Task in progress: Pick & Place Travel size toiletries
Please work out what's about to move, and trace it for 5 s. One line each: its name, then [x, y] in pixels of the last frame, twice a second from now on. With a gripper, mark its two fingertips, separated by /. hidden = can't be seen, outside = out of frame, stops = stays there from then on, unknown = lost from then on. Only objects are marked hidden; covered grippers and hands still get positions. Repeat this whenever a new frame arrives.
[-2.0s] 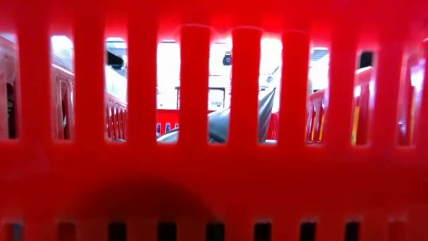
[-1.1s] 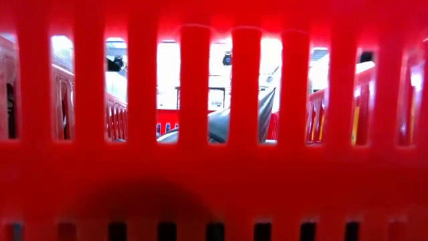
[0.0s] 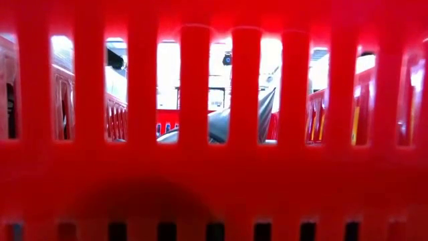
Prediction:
left gripper: [124, 62]/[121, 66] [129, 75]/[124, 76] [133, 77]/[121, 80] [137, 70]/[113, 80] [142, 68]/[110, 79] [145, 70]/[111, 78] [146, 70]/[112, 78] [147, 72]/[114, 79] [149, 75]/[119, 81] [154, 84]/[124, 90] [162, 97]/[130, 102]

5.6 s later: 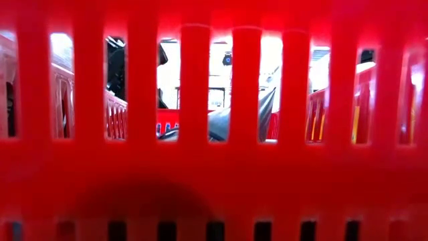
left gripper: [171, 112]/[137, 117] [158, 123]/[130, 124] [149, 128]/[129, 128] [143, 129]/[133, 129] [140, 120]/[134, 120] [169, 82]/[160, 85] outside outside outside [165, 40]/[160, 52] [173, 42]/[167, 52]
right gripper: [344, 66]/[359, 64] [344, 66]/[359, 64] [344, 66]/[359, 64] [344, 66]/[359, 64] [344, 66]/[359, 64] [330, 56]/[352, 57] outside outside [273, 40]/[279, 49] [254, 43]/[264, 51] [249, 43]/[260, 50]

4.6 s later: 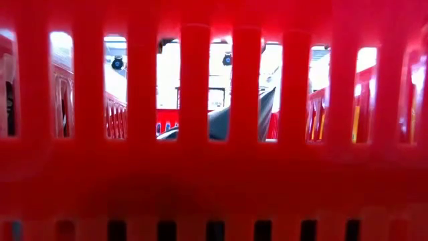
left gripper: [165, 40]/[160, 52] [175, 43]/[169, 52] [177, 46]/[171, 55] [178, 47]/[172, 56] [178, 47]/[172, 56] [178, 47]/[172, 56] [178, 47]/[172, 55] [178, 46]/[171, 54] [176, 43]/[168, 51] [174, 41]/[165, 49] [173, 40]/[163, 48]
right gripper: [251, 44]/[261, 52] [249, 43]/[259, 50] [248, 43]/[259, 50] [247, 43]/[258, 50] [247, 43]/[258, 50] [247, 43]/[258, 50] [247, 43]/[258, 50] [247, 43]/[258, 50] [258, 52]/[268, 57] [268, 61]/[278, 63] [281, 70]/[291, 70]

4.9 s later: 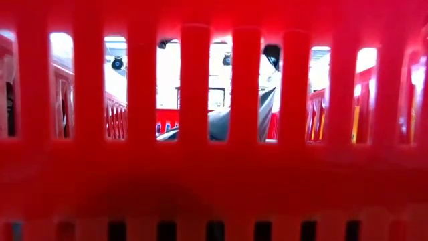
left gripper: [173, 39]/[163, 48] [175, 43]/[162, 52] [177, 45]/[161, 55] [177, 47]/[160, 57] [177, 48]/[160, 58] [177, 48]/[160, 58] [180, 50]/[159, 58] [188, 66]/[162, 68] [168, 98]/[139, 101] [145, 118]/[118, 117] [142, 122]/[115, 120]
right gripper: [277, 69]/[286, 68] [299, 77]/[311, 79] [307, 96]/[319, 99] [305, 108]/[319, 111] [302, 101]/[323, 105] [287, 75]/[319, 84] [262, 48]/[297, 56] [252, 43]/[280, 46] [253, 46]/[275, 48] stops

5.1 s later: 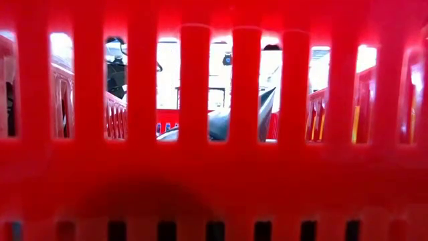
green toiletry tube: hidden hidden hidden hidden hidden hidden hidden [155, 68] [179, 54] [189, 59] [188, 62]
left gripper: [142, 122]/[115, 120] [142, 123]/[115, 121] [141, 125]/[115, 124] [138, 130]/[116, 129] [131, 131]/[121, 131] [129, 131]/[123, 131] [140, 102]/[133, 105] [155, 64]/[147, 71] [180, 49]/[173, 56] [191, 55]/[184, 61] [191, 59]/[184, 65]
right gripper: [253, 47]/[274, 50] [253, 47]/[274, 50] [253, 47]/[274, 50] [253, 47]/[274, 50] [253, 47]/[274, 50] [253, 47]/[274, 50] [253, 47]/[274, 50] [253, 44]/[276, 47] [253, 40]/[280, 43] [246, 42]/[281, 52] [230, 49]/[276, 69]

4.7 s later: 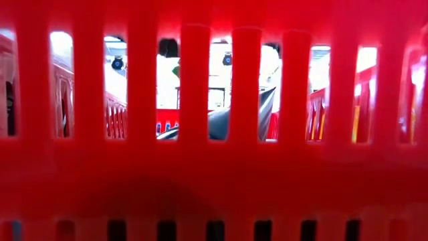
green toiletry tube: [189, 60] [188, 63] [187, 64] [187, 64] [188, 63] [192, 61] [199, 58] [201, 57] [202, 57] [203, 57] [216, 62]
left gripper: [191, 57]/[184, 63] [191, 60]/[183, 66] [190, 60]/[183, 66] [190, 60]/[183, 66] [190, 60]/[183, 66] [194, 57]/[186, 64] [199, 55]/[189, 64] stops
right gripper: [241, 44]/[281, 58] [223, 52]/[272, 77] [221, 70]/[268, 89] [203, 60]/[247, 82] [201, 58]/[244, 79] [199, 58]/[241, 77] [199, 61]/[238, 74] [200, 61]/[237, 72] [201, 61]/[236, 71] [201, 60]/[235, 69] [217, 52]/[236, 60]

